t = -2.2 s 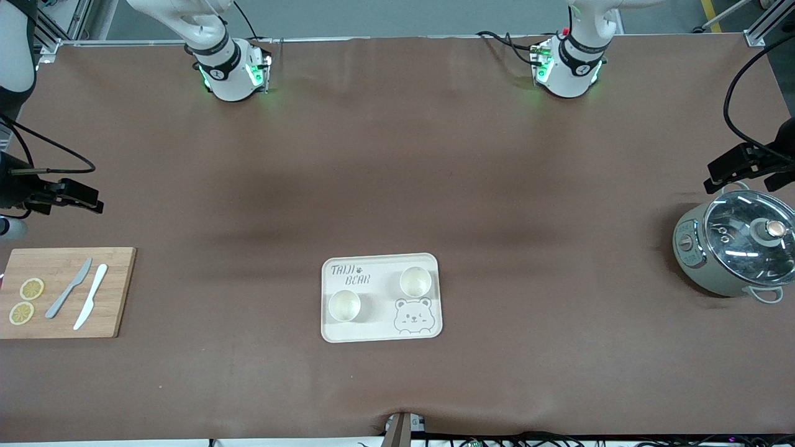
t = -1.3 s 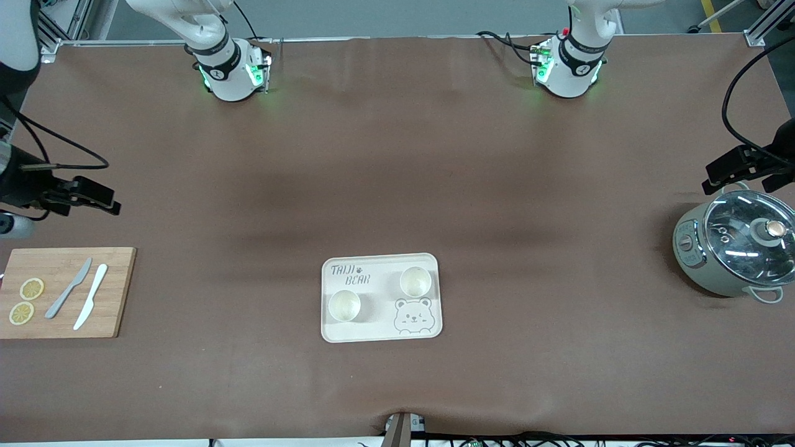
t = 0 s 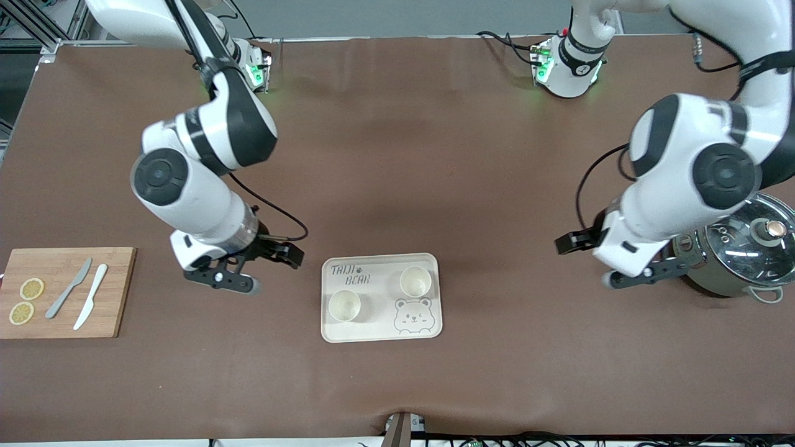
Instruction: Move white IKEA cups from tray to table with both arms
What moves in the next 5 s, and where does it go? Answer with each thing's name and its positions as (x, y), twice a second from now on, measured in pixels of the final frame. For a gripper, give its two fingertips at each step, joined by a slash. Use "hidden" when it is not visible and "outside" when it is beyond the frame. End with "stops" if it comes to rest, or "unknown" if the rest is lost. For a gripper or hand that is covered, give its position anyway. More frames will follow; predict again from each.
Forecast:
white cup: (344, 305) (344, 305) (344, 305) (344, 305) (343, 305) (342, 305) (342, 304) (342, 304) (336, 299) (269, 291) (201, 284)
white cup: (415, 282) (415, 282) (415, 282) (415, 282) (416, 284) (417, 287) (419, 290) (426, 298) (444, 306) (484, 314) (523, 322)
robot's left gripper: (563, 250)/(605, 240) (494, 277)/(530, 262) (447, 288)/(479, 271) (422, 284)/(453, 270) (416, 284)/(447, 271) (419, 286)/(443, 276) (429, 287)/(430, 287) (434, 295)/(435, 295) (454, 300)/(454, 300) (496, 310)/(497, 310) (535, 317)/(536, 317)
robot's right gripper: (257, 256)/(296, 264) (295, 281)/(331, 287) (303, 295)/(337, 301) (308, 300)/(341, 305) (315, 301)/(347, 306) (322, 303)/(343, 307) (331, 305)/(334, 306) (332, 306)/(334, 306) (331, 299)/(332, 300) (266, 284)/(268, 284) (174, 282)/(176, 282)

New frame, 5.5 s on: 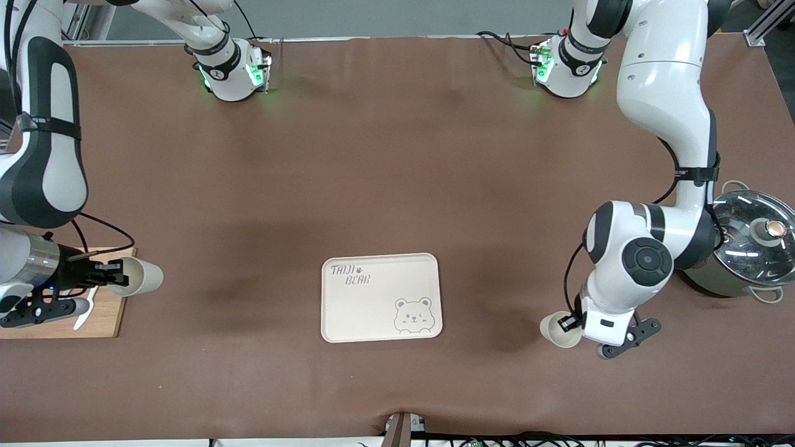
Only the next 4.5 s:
white cup: (138, 277) (145, 286) (160, 301) (173, 309) (183, 312) stops
white cup: (560, 329) (584, 327) (590, 333) stops
robot's left gripper: (575, 324)/(575, 323) (597, 320)/(598, 320) (603, 328)/(604, 327) (602, 335)/(619, 324) (609, 342)/(641, 323) (637, 316)/(676, 302) (656, 277)/(702, 269) (662, 234)/(711, 227) (666, 221)/(717, 215) (670, 219)/(721, 212)
robot's right gripper: (125, 282)/(127, 282) (134, 290)/(136, 290) (150, 305)/(152, 305) (163, 313)/(164, 313) (174, 317)/(175, 317) (178, 319)/(181, 318) (163, 322)/(190, 316) (142, 311)/(178, 302) (113, 279)/(151, 269) (70, 238)/(115, 229)

